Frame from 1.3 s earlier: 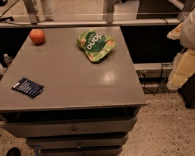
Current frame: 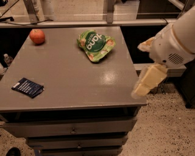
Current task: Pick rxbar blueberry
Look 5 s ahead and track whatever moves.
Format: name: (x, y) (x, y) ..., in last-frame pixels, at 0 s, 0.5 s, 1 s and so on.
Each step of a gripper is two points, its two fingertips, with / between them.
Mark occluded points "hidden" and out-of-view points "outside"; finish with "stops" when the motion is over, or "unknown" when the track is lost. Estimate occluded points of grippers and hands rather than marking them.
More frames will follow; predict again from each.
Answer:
robot gripper: (135, 95)/(139, 47) (124, 99)/(129, 50) (112, 102)/(118, 53) (101, 104)/(105, 56) (88, 104)/(90, 60) (75, 105)/(80, 66) (72, 106)/(79, 67) (61, 103)/(75, 67) (55, 100)/(75, 65) (48, 109)/(69, 71) (46, 113)/(66, 74)

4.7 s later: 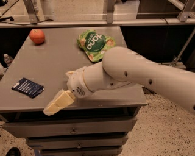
dark blue rxbar blueberry bar: (28, 88) (28, 88) (28, 88) (28, 88) (28, 88) (28, 88) (28, 88) (27, 88) (27, 87) (31, 79) (37, 67)
robot gripper: (46, 113)/(66, 74) (45, 113)/(65, 74) (37, 111)/(58, 73) (28, 109)/(50, 72) (21, 109)/(45, 71) (18, 107)/(40, 72) (18, 100)/(35, 76) (20, 95)/(31, 79) (22, 90)/(29, 80) (26, 82)/(33, 71) (34, 70)/(40, 60)

